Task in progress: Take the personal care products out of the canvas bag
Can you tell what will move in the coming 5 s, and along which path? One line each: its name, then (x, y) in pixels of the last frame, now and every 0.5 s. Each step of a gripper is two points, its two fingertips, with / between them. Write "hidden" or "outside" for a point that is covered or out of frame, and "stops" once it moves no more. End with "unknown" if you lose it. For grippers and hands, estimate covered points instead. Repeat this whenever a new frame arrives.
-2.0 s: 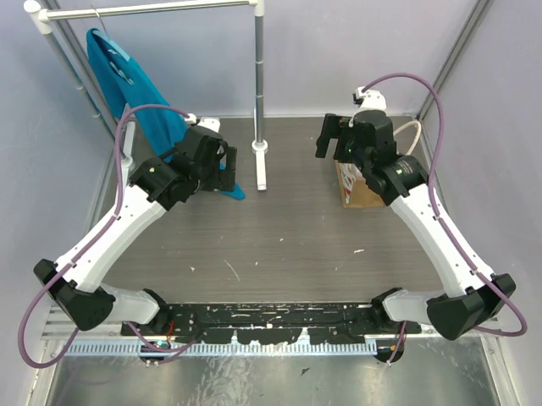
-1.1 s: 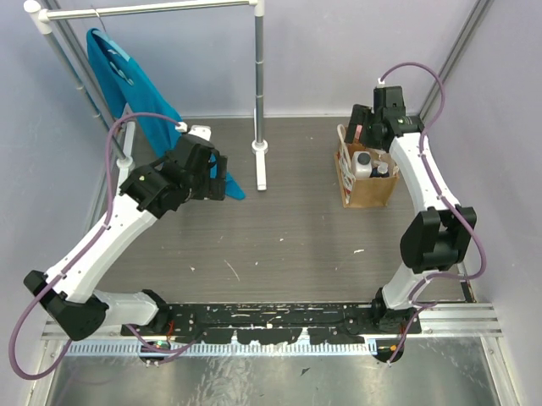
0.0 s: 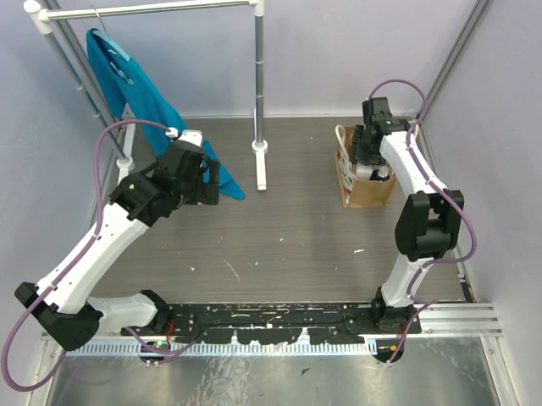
white bottle with dark cap: (363, 171) (357, 129) (313, 166) (298, 223) (288, 220) stops
clear amber bottle with white cap: hidden (375, 162) (375, 162) (377, 162) (377, 162) (376, 162) (376, 162) (376, 163) (377, 162) (389, 153) (388, 153)
robot's left gripper: (180, 188)/(214, 190) (182, 189)/(216, 191) (183, 189)/(217, 191) (200, 192)/(231, 192) (213, 191)/(243, 190) (260, 145)/(289, 147) (299, 124)/(327, 126) (317, 132)/(344, 133) (322, 133)/(348, 133) (332, 135)/(361, 138) (333, 147)/(362, 157)
robot's right gripper: (357, 162)/(373, 164) (354, 112)/(373, 112) (306, 140)/(324, 135) (292, 215)/(307, 210) (284, 188)/(314, 181) (355, 125)/(388, 130) (367, 142)/(396, 147) (361, 162)/(386, 164) (367, 165)/(383, 166) (390, 135)/(410, 139) (391, 139)/(412, 144)

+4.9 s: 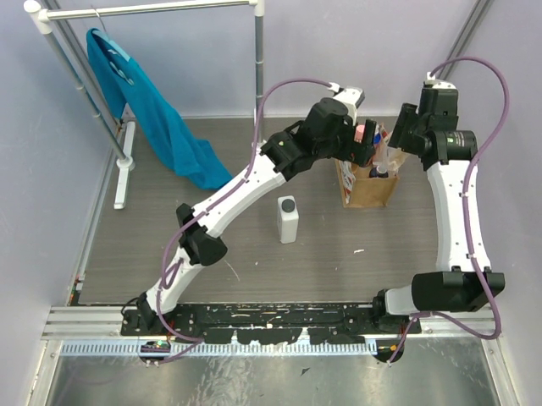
brown canvas bag: (367, 172) (367, 172) (367, 172) (367, 172) (367, 172) (367, 172) (362, 173) (349, 176) (343, 178) stops
clear amber bottle with white cap: (395, 152) (367, 158) (331, 220) (314, 229) stops
peach bottle with pink cap: (357, 146) (357, 146) (357, 146) (357, 146) (357, 146) hidden (357, 147) (336, 155) (329, 160) hidden hidden
orange pump bottle with navy top: (379, 175) (379, 175) (379, 175) (379, 175) (379, 175) hidden hidden hidden (353, 186) stops
orange pump bottle with blue ends: (370, 146) hidden (370, 146) (370, 146) (370, 146) (371, 146) (370, 147) hidden (346, 168) (346, 172) (346, 175)
robot's left gripper: (343, 141)/(372, 151) (296, 146)/(327, 153) (257, 136)/(291, 137) (262, 134)/(294, 136) (285, 136)/(315, 140) (296, 137)/(324, 140) (279, 135)/(308, 137) (290, 133)/(317, 134) (305, 146)/(328, 146) (313, 155)/(313, 155) (312, 156)/(312, 156)
robot's right gripper: (395, 140)/(415, 145) (367, 151)/(387, 153) (321, 217)/(339, 215) (308, 222)/(325, 220) (307, 201)/(339, 200) (341, 170)/(371, 174) (341, 176)/(345, 176) (311, 181)/(333, 179) (343, 161)/(374, 161) (329, 163)/(354, 163) (324, 151)/(348, 152)

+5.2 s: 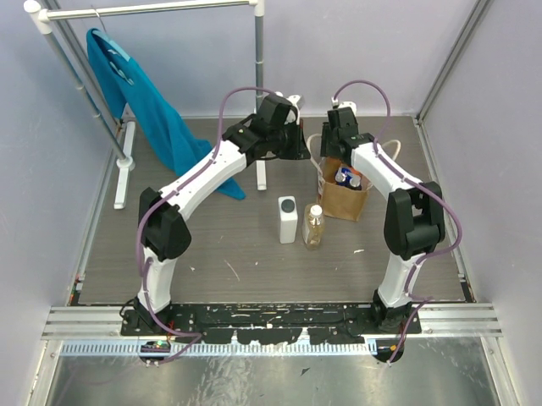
brown canvas bag: (344, 182) (339, 185) (335, 189) (335, 189) (335, 189) (335, 189) (327, 188) (311, 186) (306, 182) (299, 180) (297, 180)
white bottle with dark cap: (288, 220) (288, 220) (288, 220) (288, 220) (288, 220) (288, 220) (287, 220) (285, 221) (282, 221) (279, 222) (275, 224)
peach bottle with pink cap: hidden hidden hidden (322, 167) (322, 167) hidden hidden (331, 160) (337, 153) (355, 149) (358, 187)
orange pump bottle with navy top: (353, 185) (350, 192) (351, 195) (351, 195) (351, 195) (351, 195) (344, 195) (324, 196) (318, 193) (312, 191) (309, 193)
orange pump bottle with blue ends: (346, 175) (341, 180) (338, 183) (337, 183) (337, 183) (337, 184) (328, 184) (308, 187) (302, 184) (298, 184) (294, 184)
robot's left gripper: (308, 156)/(308, 156) (280, 154)/(280, 154) (271, 145)/(286, 145) (300, 157)/(309, 157) (301, 161)/(301, 161) (291, 162)/(291, 162) (281, 164)/(281, 164) (264, 160)/(264, 160) (257, 161)/(257, 161) (247, 166)/(247, 166) (246, 166)/(246, 166)
robot's right gripper: (328, 151)/(343, 152) (318, 159)/(335, 158) (308, 164)/(330, 161) (318, 156)/(342, 154) (312, 162)/(333, 160) (313, 163)/(331, 161) (313, 163)/(330, 162) (327, 142)/(346, 141) (330, 133)/(350, 132) (352, 131)/(373, 132) (354, 178)/(373, 179)

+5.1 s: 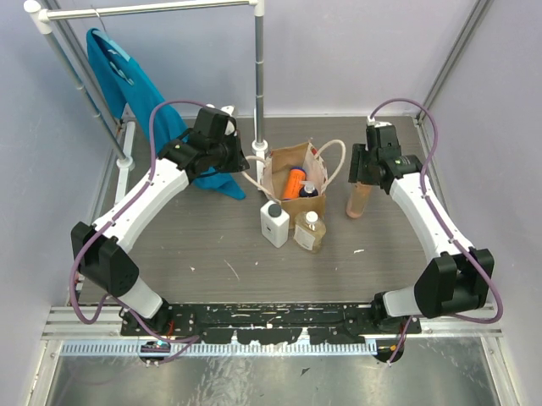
orange pump bottle with navy top: (308, 193) (308, 193) (308, 193) hidden hidden (309, 183) (305, 180) (305, 182) (305, 184) hidden (331, 171)
robot's left gripper: (246, 166)/(246, 166) (247, 167)/(247, 167) (237, 165)/(252, 164) (236, 167)/(252, 165) stops
robot's right gripper: (354, 177)/(372, 178) (351, 183)/(369, 185) (336, 150)/(362, 149) (298, 193)/(319, 188) (299, 190)/(313, 186) (334, 127)/(341, 126) (311, 155)/(324, 152) (286, 184)/(304, 180) (296, 192)/(318, 189) (297, 188)/(313, 185) (325, 127)/(347, 125)

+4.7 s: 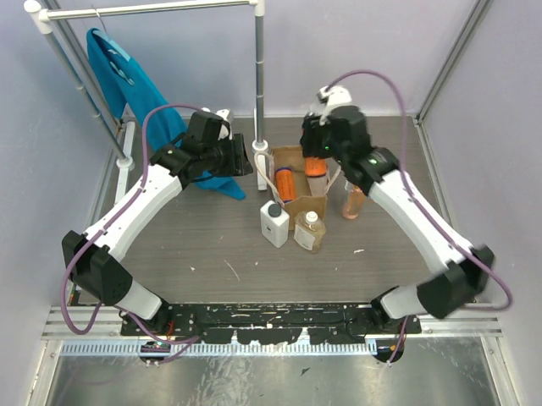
orange pump bottle with navy top: (315, 156) (345, 185) (359, 213) (355, 221) (351, 222) (348, 218) (338, 213) (339, 213) (342, 219) stops
robot's right gripper: (303, 142)/(323, 138) (338, 168)/(358, 166) (354, 202)/(372, 204) (349, 212)/(367, 214) (346, 215)/(365, 217) (342, 211)/(361, 212) (328, 208)/(346, 205) (323, 204)/(353, 200) (333, 185)/(367, 183) (277, 114)/(296, 109) (281, 172)/(301, 168)

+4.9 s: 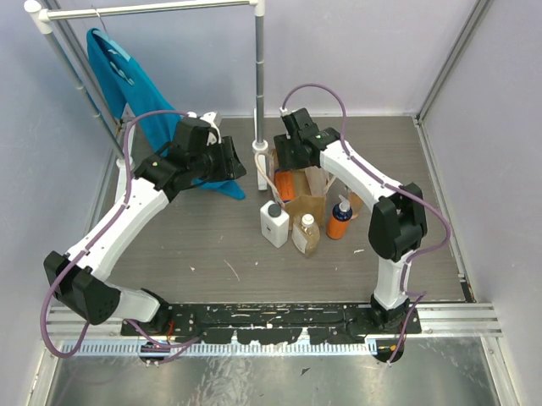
orange pump bottle with blue ends: (285, 184) (292, 185) (299, 186) (311, 156) (285, 169) (274, 174) stops
robot's left gripper: (230, 173)/(245, 171) (230, 173)/(245, 171) (230, 175)/(244, 173) (231, 176)/(245, 174) (220, 169)/(237, 167) (256, 157)/(265, 169) (277, 166)/(275, 180) (274, 154)/(272, 167) (282, 155)/(281, 163) (285, 157)/(284, 169) (285, 160)/(286, 169)
robot's right gripper: (282, 170)/(301, 166) (279, 202)/(303, 198) (293, 200)/(309, 197) (303, 154)/(322, 151) (277, 190)/(290, 180) (268, 195)/(276, 183) (265, 199)/(266, 184) stops

